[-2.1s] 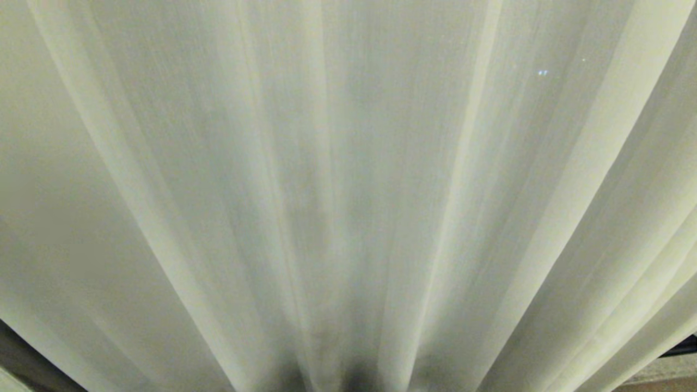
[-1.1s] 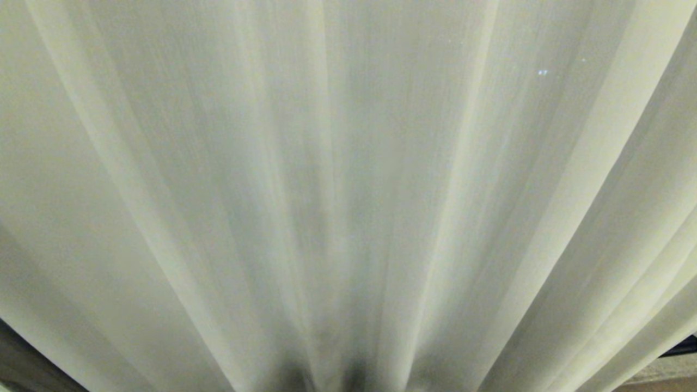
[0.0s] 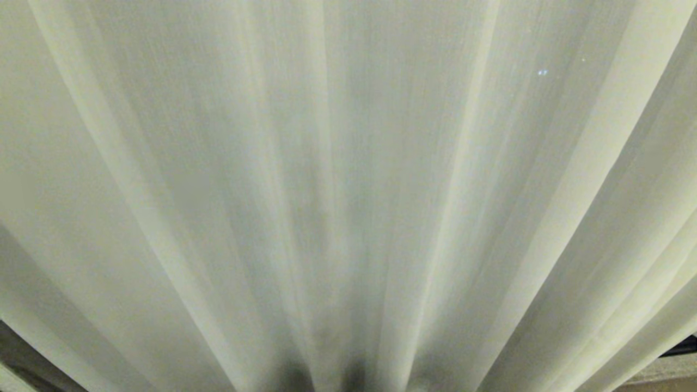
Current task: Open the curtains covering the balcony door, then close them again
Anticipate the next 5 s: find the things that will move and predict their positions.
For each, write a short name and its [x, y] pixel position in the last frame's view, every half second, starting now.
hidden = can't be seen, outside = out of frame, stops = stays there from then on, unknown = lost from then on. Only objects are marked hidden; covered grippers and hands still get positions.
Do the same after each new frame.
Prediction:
beige curtain panel: [25, 369] [25, 369] [26, 368] [30, 363] [45, 341] [63, 304] [77, 269] [90, 248] [100, 237] [113, 227] [125, 219]

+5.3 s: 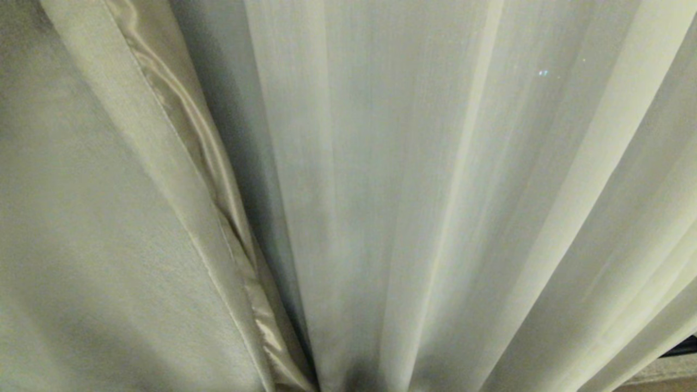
beige curtain panel: [130, 216] [137, 209] [127, 215] [116, 222] [98, 238] [81, 259] [74, 268] [73, 267] [92, 240] [125, 210] [168, 198]

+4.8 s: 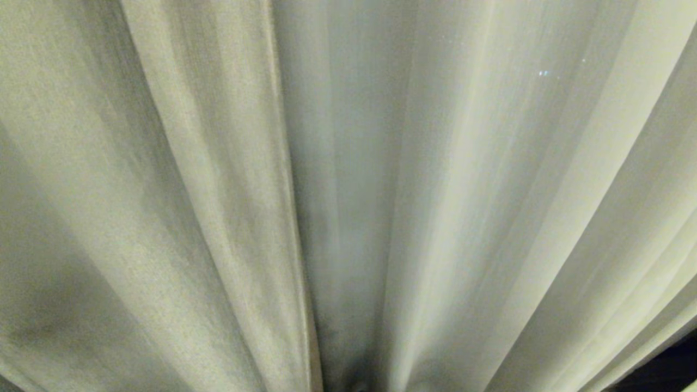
beige curtain panel: [149, 201] [197, 192] [248, 186] [302, 184] [330, 187] [341, 192] [347, 195] [347, 196] [339, 192] [311, 186] [272, 187]
beige curtain panel: hidden [682, 380] [669, 369] [665, 365] [658, 355] [665, 362] hidden hidden [662, 356] [635, 291] [605, 233]

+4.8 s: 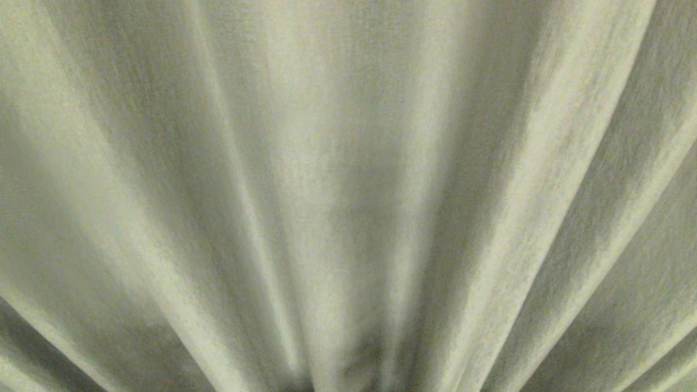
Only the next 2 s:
beige curtain panel: [289, 185] [247, 189] [205, 194] stops
beige curtain panel: [619, 242] [585, 220] [552, 199] stops

